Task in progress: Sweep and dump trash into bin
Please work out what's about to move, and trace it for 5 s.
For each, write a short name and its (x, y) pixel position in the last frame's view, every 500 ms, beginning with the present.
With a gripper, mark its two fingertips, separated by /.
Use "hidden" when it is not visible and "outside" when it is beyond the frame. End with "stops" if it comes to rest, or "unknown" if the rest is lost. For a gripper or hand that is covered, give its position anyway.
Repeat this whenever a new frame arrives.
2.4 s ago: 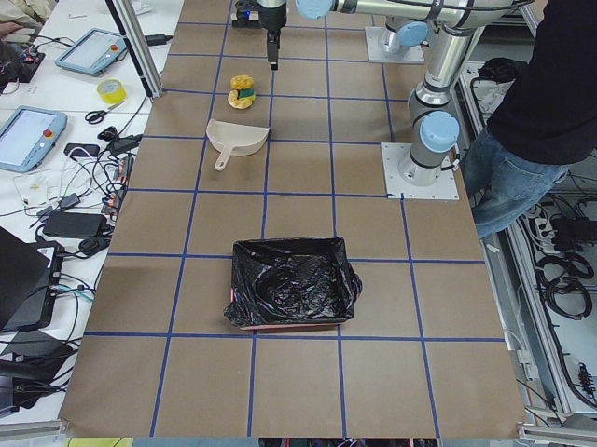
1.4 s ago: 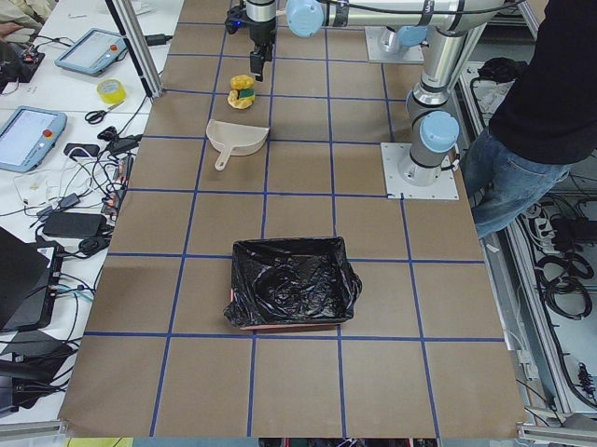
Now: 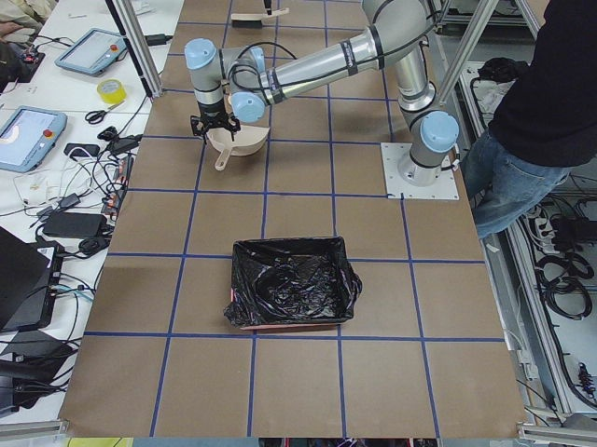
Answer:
beige hand brush with black bristles: (256, 19) (256, 19) (256, 19) (256, 19) (256, 19) (256, 27) (256, 38) (258, 51) (260, 67) (258, 76) (256, 85)
robot's left gripper: (207, 144)/(232, 141) (208, 152)/(233, 152) (213, 155)/(237, 155) (216, 158)/(240, 157) (220, 159)/(241, 158) (220, 159)/(241, 158) (221, 160)/(241, 159) (224, 160)/(237, 159) stops
robot's right gripper: (269, 17)/(269, 7) (279, 23)/(279, 13) (279, 22)/(280, 13) (279, 21)/(279, 14) (279, 20)/(279, 16) (276, 19)/(276, 16) (278, 38)/(279, 33) (287, 59)/(288, 55) (287, 72)/(287, 67) (284, 80)/(284, 75) (282, 90)/(282, 85)

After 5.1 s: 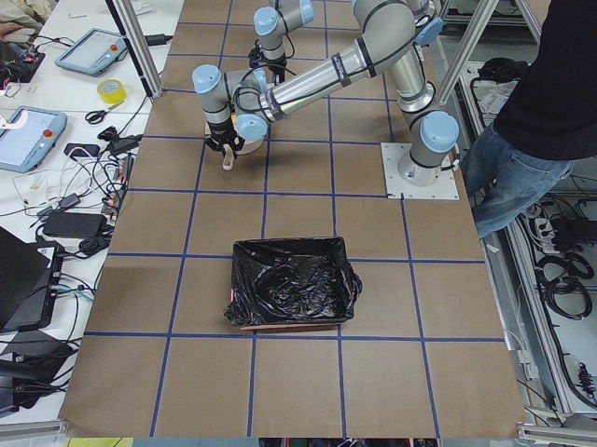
beige dustpan: (234, 140) (234, 140) (234, 140) (234, 139) (233, 138) (230, 137) (233, 140) (244, 150) (265, 181) (282, 226) (287, 268)
beige hand brush with black bristles: (256, 88) hidden hidden hidden (249, 76) (242, 52) (240, 22) (248, 10) (253, 14) stops
golden oval bread roll: hidden hidden hidden hidden (237, 125) (236, 124) (241, 127) (254, 135) (276, 167) hidden (305, 270)
pale curved croissant: (233, 118) hidden hidden hidden hidden hidden (208, 130) hidden hidden (255, 228) (256, 265)
robot's left gripper: (226, 158)/(235, 158) (227, 158)/(235, 158) (227, 158)/(236, 158) (226, 158)/(235, 157) (225, 157)/(234, 157) (223, 157)/(232, 156) (227, 161)/(236, 160) (239, 177)/(250, 175) (256, 217)/(269, 215) (279, 272)/(293, 271) (276, 317)/(290, 318)
robot's right gripper: (282, 92)/(283, 87) (283, 103)/(283, 98) (286, 113)/(286, 108) (284, 118)/(284, 114) (276, 97)/(276, 92) (265, 54)/(265, 50) (265, 18)/(265, 14) (273, 9)/(273, 6) (277, 13)/(277, 9) stops

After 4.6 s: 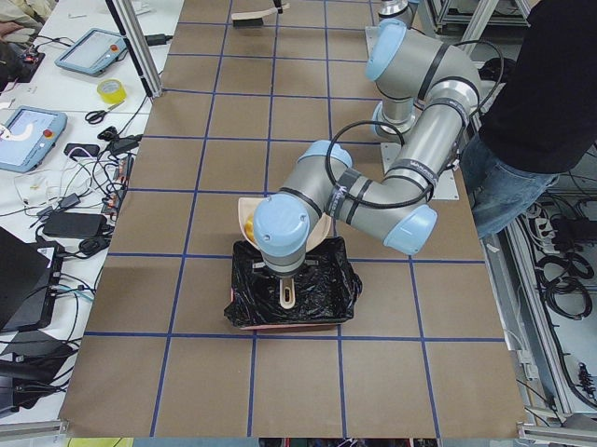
beige dustpan: (285, 233) (288, 273) (289, 287) (292, 295) (303, 297) (313, 298) (319, 297) (322, 295) (325, 291) (325, 287) (324, 283)
golden oval bread roll: hidden (305, 270) (304, 275) (304, 278) (313, 277) (322, 276) (321, 273) (317, 269) (313, 266) stops
yellow and green sponge: hidden hidden hidden hidden hidden (304, 297) (308, 292) (314, 285) (318, 279) hidden hidden
pale curved croissant: (255, 228) (256, 271) (259, 286) (263, 293) (274, 288) (284, 283) (290, 273) (294, 262) stops
robot's left gripper: (280, 279)/(294, 278) (277, 321)/(291, 322) (280, 333)/(294, 332) (285, 334)/(299, 332) (294, 328)/(308, 328) (296, 321)/(310, 323) (299, 317)/(313, 318) (306, 308)/(321, 310) (310, 302)/(325, 304) (311, 293)/(326, 294) (308, 281)/(323, 283)
robot's right gripper: (280, 16)/(279, 13) (279, 16)/(279, 13) (279, 17)/(279, 14) (278, 19)/(278, 14) (278, 19)/(278, 12) (271, 3)/outside outside outside outside outside outside

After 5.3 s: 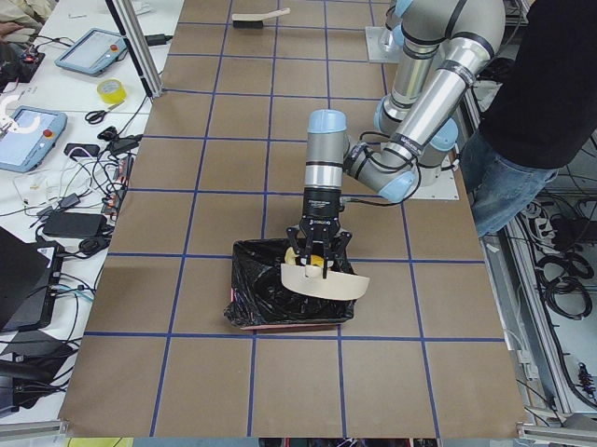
beige dustpan: (324, 281) (323, 280) (317, 270) (311, 259) (305, 248) (282, 207) (257, 162) (239, 138) (233, 134) stops
robot's left gripper: (308, 278)/(323, 279) (306, 274)/(321, 276) (307, 264)/(321, 266) (304, 260)/(318, 263) (280, 247)/(293, 252) (260, 204)/(272, 211) (241, 171)/(252, 175) (225, 161)/(235, 163) (212, 153)/(222, 155) (212, 157)/(221, 158) (214, 159)/(223, 159)

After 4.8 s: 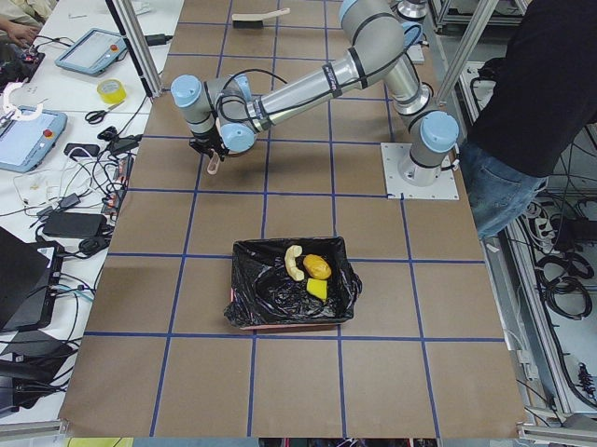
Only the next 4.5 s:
robot's left gripper: (214, 160)/(222, 160) (216, 158)/(224, 158) (217, 158)/(226, 158) (218, 158)/(227, 158) (212, 154)/(231, 154) (213, 123)/(233, 120) (224, 89)/(245, 81) (253, 72)/(268, 58) (268, 73)/(276, 56) (271, 72)/(277, 54)

